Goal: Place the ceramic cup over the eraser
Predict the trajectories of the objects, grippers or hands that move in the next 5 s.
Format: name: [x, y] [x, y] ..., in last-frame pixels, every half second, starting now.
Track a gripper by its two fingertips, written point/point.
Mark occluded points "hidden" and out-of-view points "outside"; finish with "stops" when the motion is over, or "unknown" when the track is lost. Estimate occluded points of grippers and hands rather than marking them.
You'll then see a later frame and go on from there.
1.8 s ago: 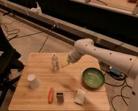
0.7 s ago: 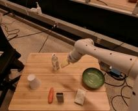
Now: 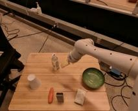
robot's right gripper: [63, 67]/[73, 63] [63, 67]/[73, 63] [59, 65]/[69, 60] [50, 66]/[58, 58] [40, 67]/[47, 57] [30, 72]/[36, 60] [30, 72]/[36, 61] [32, 78]/[37, 66] [28, 82]/[33, 71] [25, 86]/[31, 75] [27, 86]/[33, 75]

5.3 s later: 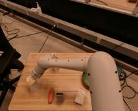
white ceramic cup: [33, 84] [33, 84] [35, 82] [44, 78] [52, 75] [55, 74] [56, 78] [58, 85] [59, 90] [60, 94] [60, 94]
robot's right gripper: [29, 85]/[33, 77] [31, 81]/[32, 80] [34, 77]/[34, 76] [44, 73]/[44, 73] [53, 70]/[54, 69] [55, 69]/[56, 68] [57, 73]/[57, 72] [58, 79]/[59, 78] [60, 84]/[60, 84] [61, 88]/[62, 87] [60, 88]/[61, 88]

